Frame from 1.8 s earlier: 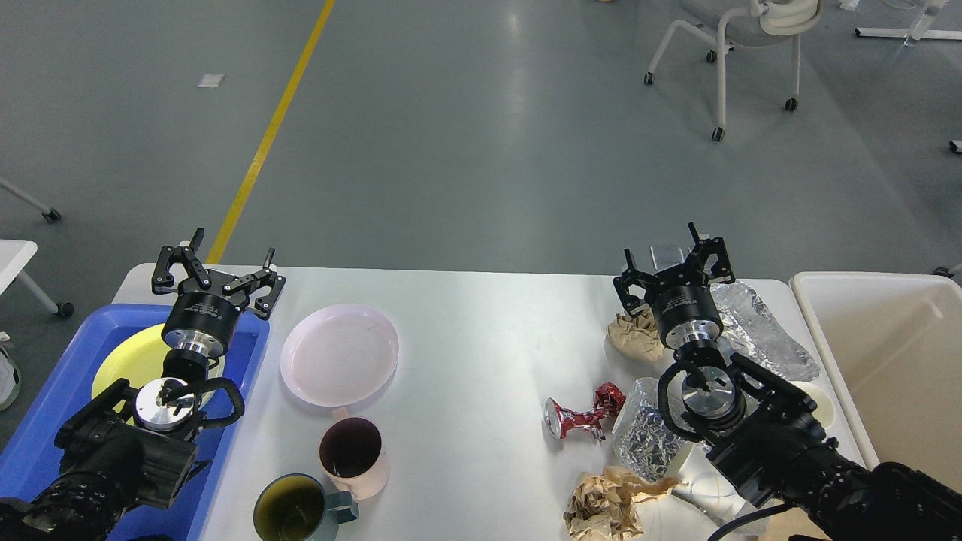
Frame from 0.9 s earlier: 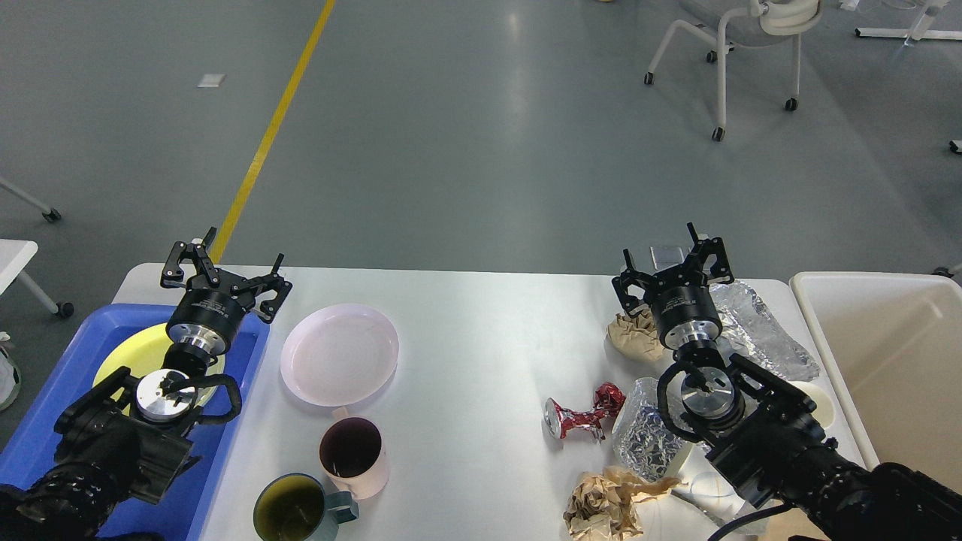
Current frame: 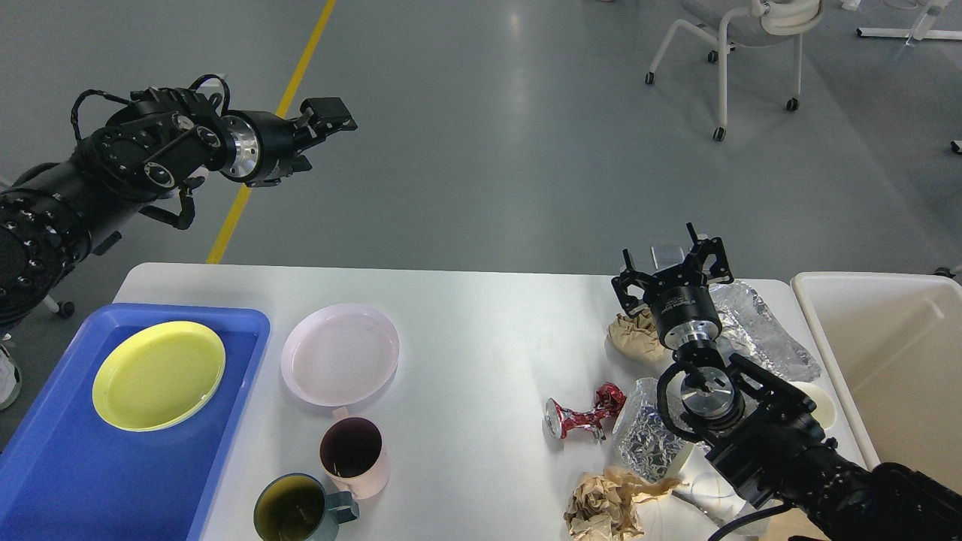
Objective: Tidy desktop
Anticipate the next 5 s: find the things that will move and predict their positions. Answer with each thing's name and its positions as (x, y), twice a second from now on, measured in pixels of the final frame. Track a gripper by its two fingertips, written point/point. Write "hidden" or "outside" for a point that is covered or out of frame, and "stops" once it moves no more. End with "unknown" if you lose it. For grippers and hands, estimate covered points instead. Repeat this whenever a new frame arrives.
robot's left gripper: (347, 121)/(305, 159) (354, 159)/(292, 164) (345, 304)/(281, 285) (327, 276)/(261, 251) (327, 279)/(261, 254) (328, 277)/(262, 252) (329, 279)/(263, 254) (335, 297)/(270, 272) (323, 370)/(259, 344) (307, 442)/(242, 412) (305, 446)/(244, 422)

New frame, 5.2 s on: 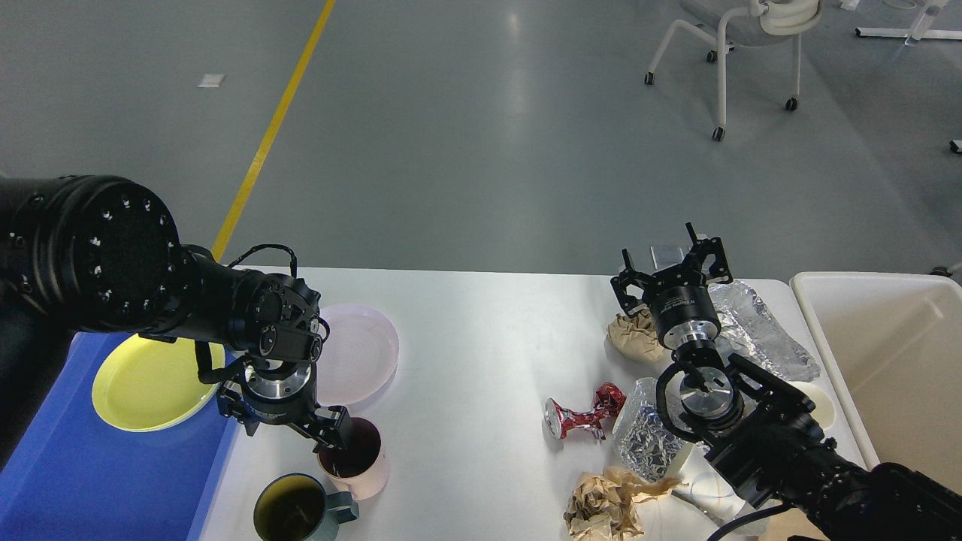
pink mug: (353, 455) (350, 457) (350, 457) (347, 459) (336, 458) (323, 429) (267, 353) (162, 380) (72, 418) (35, 479) (10, 484)
robot's left gripper: (314, 446)/(253, 426) (326, 440)/(262, 427) (333, 466)/(271, 456) (316, 464)/(286, 459) (307, 463)/(307, 463) (297, 434)/(297, 434) (244, 349)/(244, 349) (159, 304)/(159, 304) (29, 439)/(29, 439) outside outside

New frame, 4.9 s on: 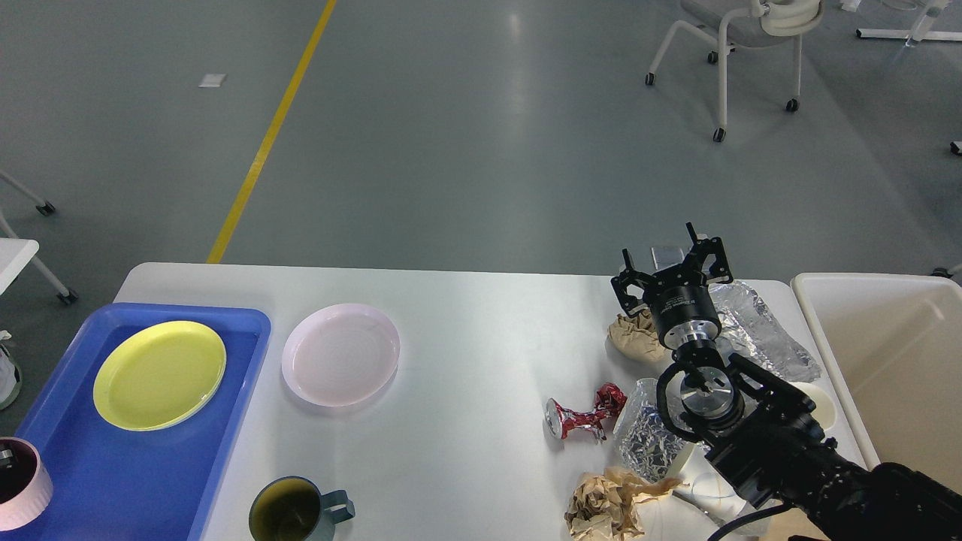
pink mug: (9, 484) (20, 487) (24, 489) (32, 476) stops
robot's left gripper: outside outside outside (30, 449)/outside (25, 444)/outside (54, 392)/outside (196, 309)/(119, 327) (275, 402)/(199, 398) (275, 487)/(201, 480) (287, 518)/(215, 513) (285, 528)/(219, 526)

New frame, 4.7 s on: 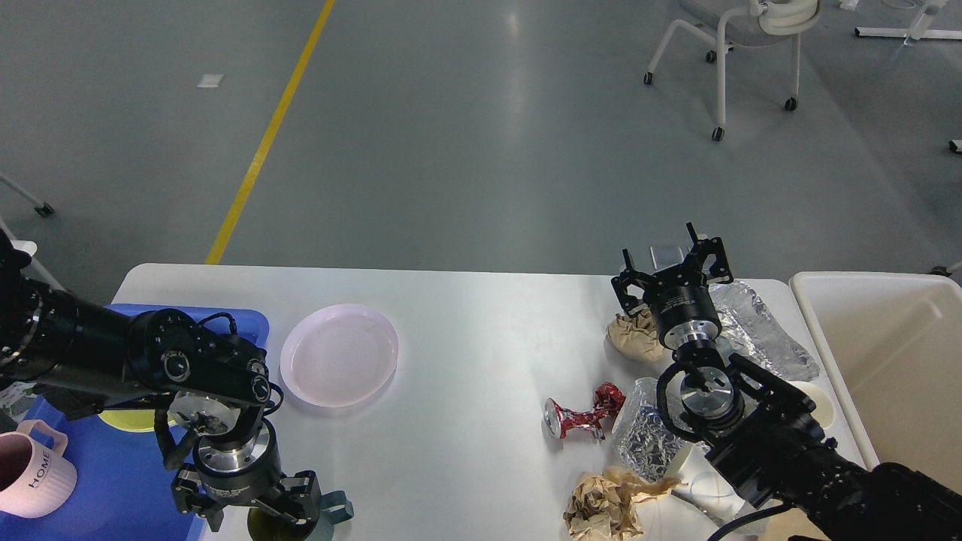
teal mug: (293, 514) (291, 518) (289, 522) (281, 534) (283, 514) (266, 426) (214, 406) (144, 459) (115, 485) (114, 492) (100, 492)
robot's left gripper: (289, 529)/(219, 524) (283, 531)/(221, 530) outside outside (250, 530)/(250, 530) (241, 428)/(241, 428) (189, 377)/(189, 377) (98, 481)/(97, 481) (71, 502)/(67, 503) (88, 489)/(50, 499) (103, 479)/(18, 504)

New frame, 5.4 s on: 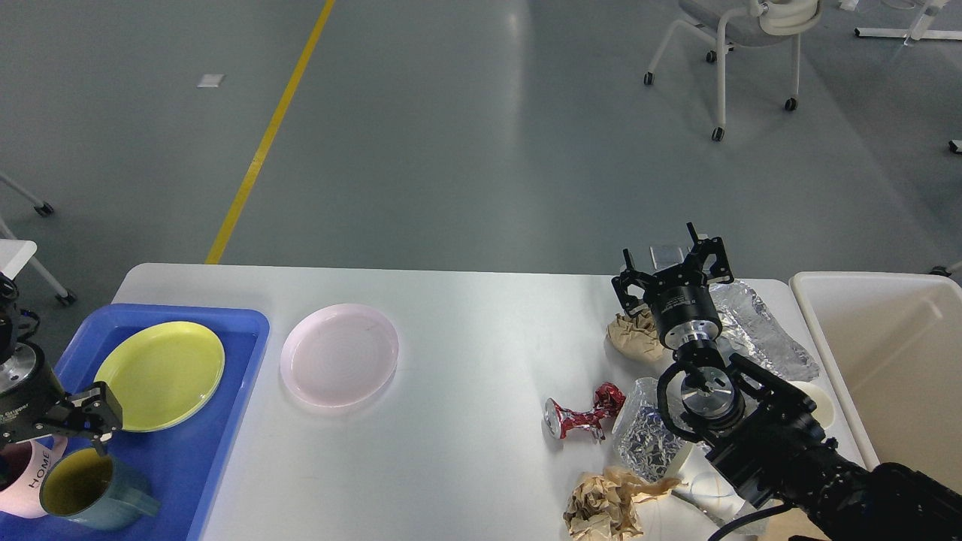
pink plate: (340, 355) (340, 355) (340, 355) (340, 355) (340, 355) (340, 355) (340, 355) (339, 357) (337, 363) (324, 365) (316, 352)
robot's left gripper: (93, 452)/(3, 474) (174, 313)/(94, 337) (270, 344)/(203, 365) (297, 377)/(251, 418) (291, 390)/(261, 424) (291, 394)/(275, 418) (305, 395)/(298, 406) (304, 404)/(299, 412) (299, 412)/(299, 412) (289, 410)/(289, 410) (259, 384)/(259, 384)

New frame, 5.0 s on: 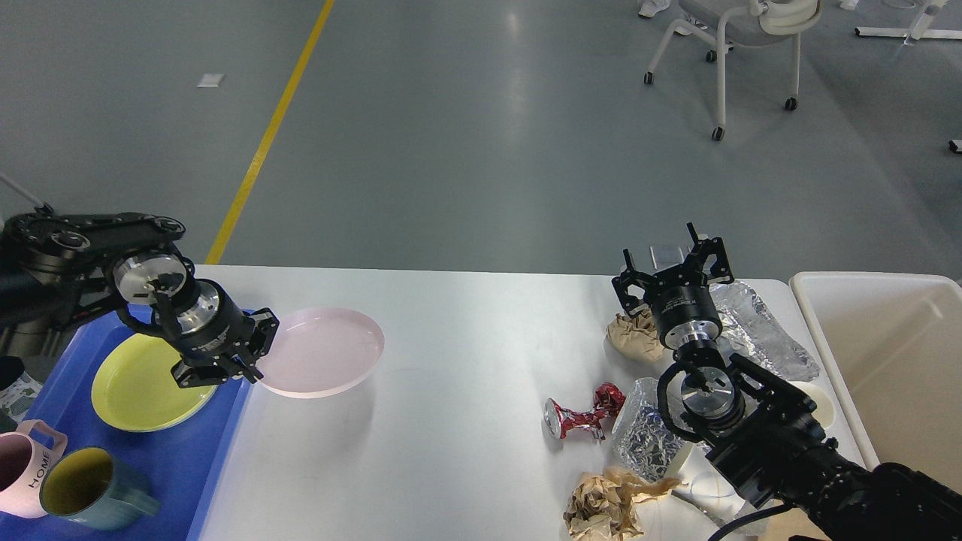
pink plate: (317, 352) (227, 339) (144, 337) (116, 378) (133, 371) (147, 372) (158, 373) stops
robot's left gripper: (259, 385)/(259, 385) (131, 299)/(131, 299) (42, 359)/(40, 359) (31, 407)/(28, 408) (59, 397)/(53, 401) (78, 395)/(58, 409) (92, 369)/(27, 416) (100, 364)/(36, 410) (166, 302)/(126, 355) (238, 256)/(246, 314) (238, 219)/(273, 271)

